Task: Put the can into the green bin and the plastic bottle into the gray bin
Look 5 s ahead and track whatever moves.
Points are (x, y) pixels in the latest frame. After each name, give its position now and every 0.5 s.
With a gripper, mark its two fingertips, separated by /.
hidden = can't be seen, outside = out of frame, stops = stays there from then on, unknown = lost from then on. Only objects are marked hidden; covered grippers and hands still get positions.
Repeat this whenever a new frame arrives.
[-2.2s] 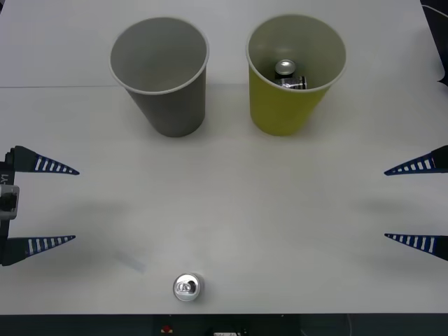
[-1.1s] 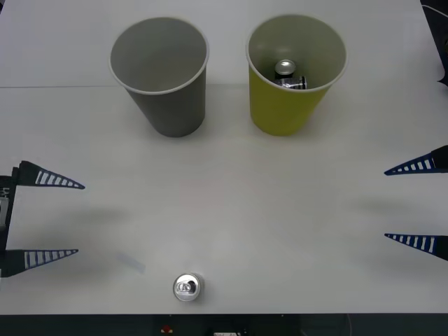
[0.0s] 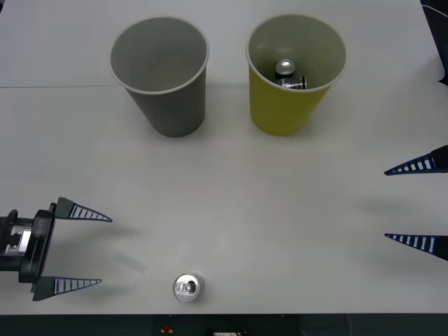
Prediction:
dark drink can with silver top: (188, 287) (188, 287) (188, 287) (188, 287) (189, 286) (189, 282) (190, 272) (188, 256) (193, 236) (208, 205) (223, 173)
robot's left gripper: (99, 279)/(109, 223) (125, 292)/(135, 238) (154, 308)/(163, 253) (182, 313)/(190, 259) (200, 312)/(207, 259) (203, 291)/(205, 278) (206, 280)/(207, 276) (202, 261)/(203, 258) (209, 238)/(208, 234) (228, 216)/(227, 213) (244, 177)/(242, 174)

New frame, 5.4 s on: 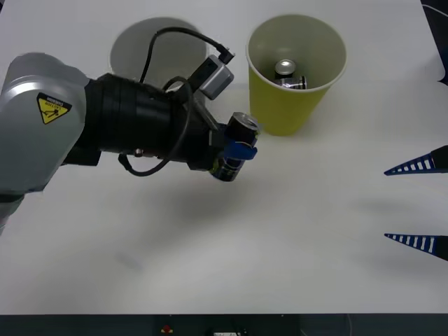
dark drink can with silver top: (236, 147) (269, 93) (290, 54) (298, 38) (302, 51) (305, 77) (296, 84) (290, 85) stops
robot's left gripper: (251, 143)/(249, 141) (284, 85)/(282, 83) (303, 46)/(300, 43) (310, 27)/(307, 25) (314, 27)/(307, 21) (327, 41)/(293, 9) (290, 59)/(266, 18) (234, 106)/(224, 54) (185, 170)/(181, 112) (148, 206)/(150, 147) (121, 225)/(125, 164)

